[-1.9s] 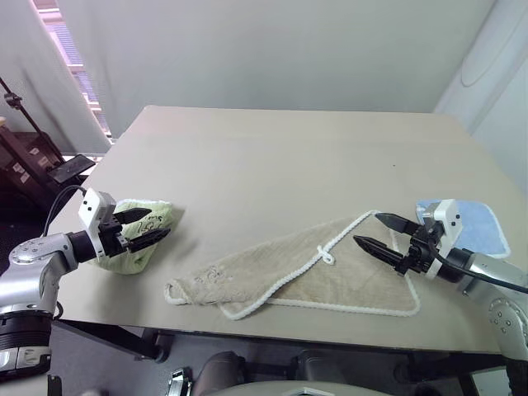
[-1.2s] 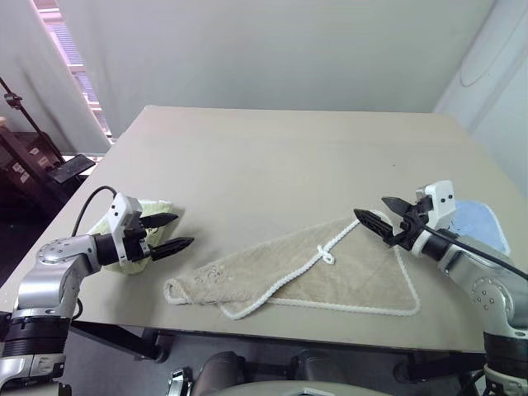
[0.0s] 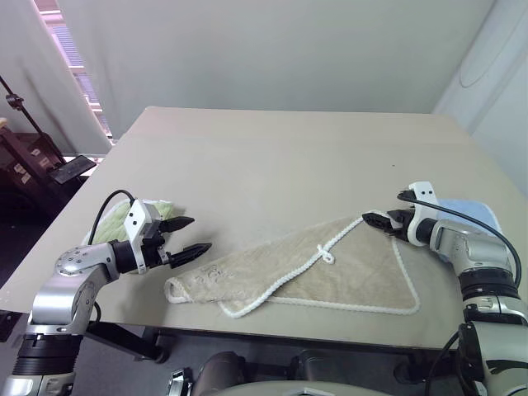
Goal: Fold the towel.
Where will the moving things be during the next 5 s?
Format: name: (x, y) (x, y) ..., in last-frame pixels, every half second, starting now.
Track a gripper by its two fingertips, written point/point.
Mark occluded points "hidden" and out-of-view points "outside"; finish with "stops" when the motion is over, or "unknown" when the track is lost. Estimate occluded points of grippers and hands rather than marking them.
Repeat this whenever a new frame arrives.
left gripper: (195, 219)/(212, 244) (193, 219)/(210, 244) (193, 219)/(210, 243) (201, 238)/(212, 276) (220, 279)/(218, 327) (231, 289)/(227, 335) (235, 288)/(234, 327) (238, 296)/(235, 325) (236, 306)/(231, 327) (242, 306)/(237, 326) (226, 315)/(226, 322)
right gripper: (384, 213)/(362, 216) (388, 215)/(365, 221) (372, 214)/(367, 216) (365, 203)/(360, 205) (363, 207)/(358, 210) (364, 208)/(359, 210) stops

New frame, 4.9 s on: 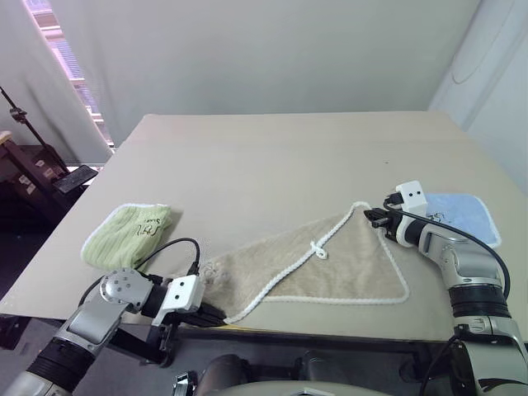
beige towel with white trim: (301, 267) (299, 267) (300, 268) (300, 269) (300, 269) (300, 269) (300, 269) (302, 268) (302, 267) (287, 251) (291, 188)
left gripper: (227, 317)/(227, 323) (224, 309)/(224, 316) (221, 298)/(220, 313) (223, 294)/(221, 315) (231, 300)/(227, 323) (234, 300)/(230, 324) (230, 303)/(225, 327) (236, 308)/(231, 325) (238, 309)/(236, 317) (206, 223)/(207, 228) (199, 134)/(202, 137)
right gripper: (368, 210)/(363, 212) (366, 208)/(361, 210) (364, 208)/(359, 211) (362, 209)/(357, 212) (363, 210)/(358, 213) (364, 211)/(359, 213) (365, 212)/(360, 215) (365, 213)/(361, 215) (366, 212)/(361, 214) (374, 188)/(369, 190) (392, 144)/(388, 145)

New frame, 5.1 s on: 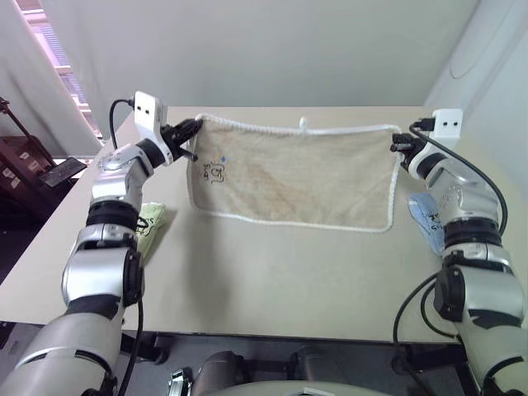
beige towel with white trim: (294, 174) (290, 158) (288, 213) (290, 236) (286, 241) (276, 242) stops
left gripper: (200, 120)/(203, 122) (198, 119)/(201, 121) (191, 183)/(194, 187) (171, 226)/(173, 230) (166, 228)/(168, 231) (175, 214)/(178, 219) (186, 213)/(193, 227) (196, 213)/(209, 235) (211, 216)/(226, 244) (218, 216)/(233, 245) (217, 215)/(234, 242)
right gripper: (396, 134)/(392, 136) (393, 128)/(389, 130) (390, 191)/(385, 193) (409, 231)/(405, 233) (399, 228)/(395, 229) (375, 227)/(371, 227) (381, 237)/(380, 231) (387, 248)/(388, 234) (386, 266)/(387, 248) (386, 264)/(379, 240) (380, 250)/(375, 241)

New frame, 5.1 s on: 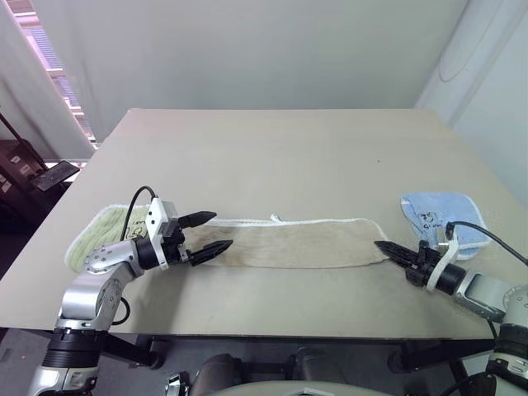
beige towel with white trim: (276, 243) (314, 245) (302, 246) (287, 247) stops
left gripper: (217, 215)/(233, 241) (218, 214)/(235, 240) (217, 212)/(234, 238) (214, 215)/(231, 240) (213, 217)/(230, 243) (224, 176)/(238, 197) (314, 210)/(316, 213) (329, 250)/(331, 253) (299, 238)/(307, 247) (263, 223)/(279, 239) (229, 231)/(247, 236)
right gripper: (379, 247)/(374, 242) (425, 242)/(420, 237) (385, 231)/(381, 228) (326, 250)/(323, 247) (308, 255)/(304, 255) (341, 200)/(328, 211) (340, 206)/(337, 208) (327, 235)/(323, 239) (324, 224)/(320, 228) (323, 209)/(319, 214) (317, 203)/(313, 209)

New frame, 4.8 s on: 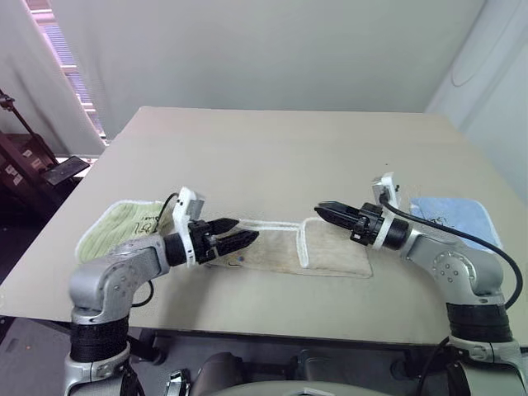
beige towel with white trim: (288, 249) (288, 249) (288, 249) (288, 249) (288, 249) (290, 249) (298, 245) (303, 246) (290, 248) stops
left gripper: (239, 221)/(259, 233) (213, 245)/(229, 241) (204, 254)/(218, 241) (205, 252)/(220, 237) (203, 256)/(215, 242) (208, 256)/(213, 250) (221, 227)/(225, 223) (233, 224)/(238, 219) (211, 248)/(216, 244) (205, 260)/(218, 244) (209, 261)/(222, 244)
right gripper: (318, 203)/(314, 208) (315, 204)/(312, 210) (316, 206)/(312, 212) (318, 209)/(314, 215) (318, 209)/(314, 215) (321, 207)/(317, 213) (327, 201)/(323, 206) (334, 201)/(329, 206) stops

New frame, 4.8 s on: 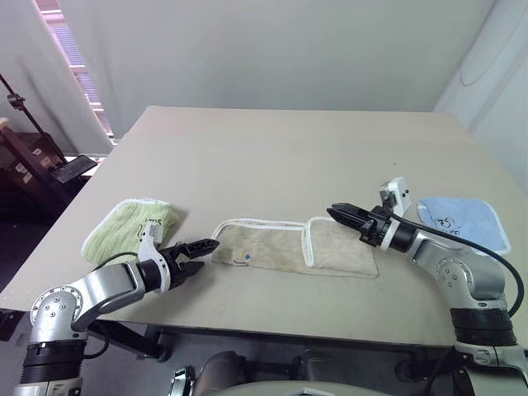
beige towel with white trim: (295, 248) (295, 248) (297, 248) (308, 246) (319, 244) (327, 244) stops
left gripper: (205, 263)/(220, 243) (216, 258)/(226, 245) (233, 254)/(237, 247) (270, 251)/(274, 246) (308, 248)/(311, 246) (332, 242)/(336, 243) (322, 207)/(331, 222) (306, 191)/(313, 208) (303, 206)/(309, 224) (301, 222)/(305, 240) (288, 224)/(292, 249)
right gripper: (332, 205)/(327, 210) (335, 203)/(330, 208) (343, 204)/(337, 209) (364, 213)/(358, 218) (386, 223)/(379, 227) (398, 226)/(391, 229) (385, 210)/(380, 212) (361, 194)/(357, 196) (355, 206)/(349, 209) (349, 217)/(341, 222) (361, 235)/(356, 229)

